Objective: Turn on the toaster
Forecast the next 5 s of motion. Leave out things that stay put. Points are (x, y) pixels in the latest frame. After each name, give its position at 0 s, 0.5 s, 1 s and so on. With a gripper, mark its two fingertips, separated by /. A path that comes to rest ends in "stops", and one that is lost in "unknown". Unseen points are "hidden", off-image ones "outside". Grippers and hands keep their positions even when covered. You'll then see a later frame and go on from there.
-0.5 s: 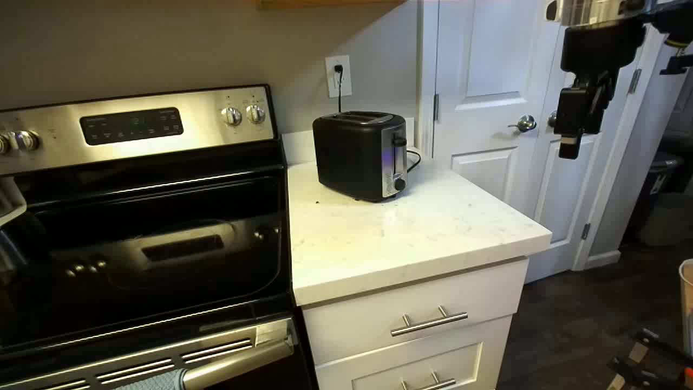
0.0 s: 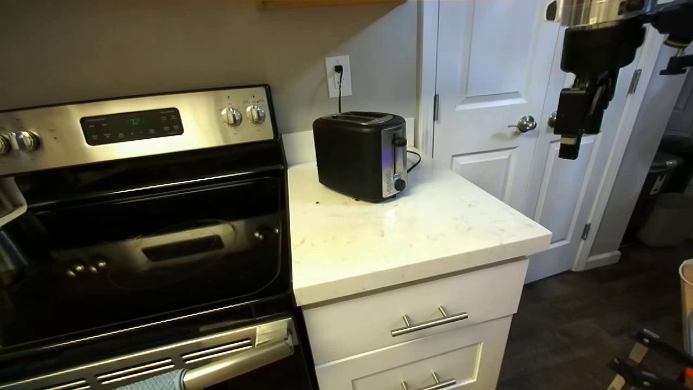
black toaster lever: (400, 142) (400, 142) (400, 142) (398, 142) (396, 143) (393, 143) (393, 143) (393, 143) (393, 144) (393, 153) (392, 161)
black robot gripper: (567, 158)/(566, 147) (508, 151)/(521, 142) (448, 145)/(476, 137) (416, 142)/(443, 138) (402, 143)/(418, 141) (388, 144)/(394, 145) (390, 141)/(395, 142) (393, 137)/(399, 138) (396, 136)/(402, 136) (395, 147)/(401, 148) (394, 158)/(400, 159)

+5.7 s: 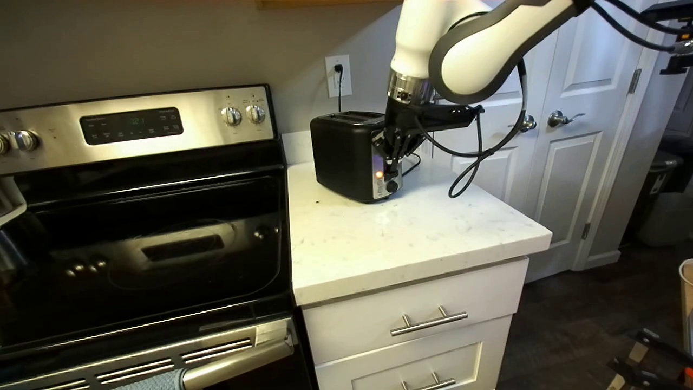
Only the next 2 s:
black robot gripper: (389, 170)/(394, 171) (389, 163)/(394, 164) (390, 157)/(396, 157) (398, 156)/(407, 155) (405, 156)/(417, 154)

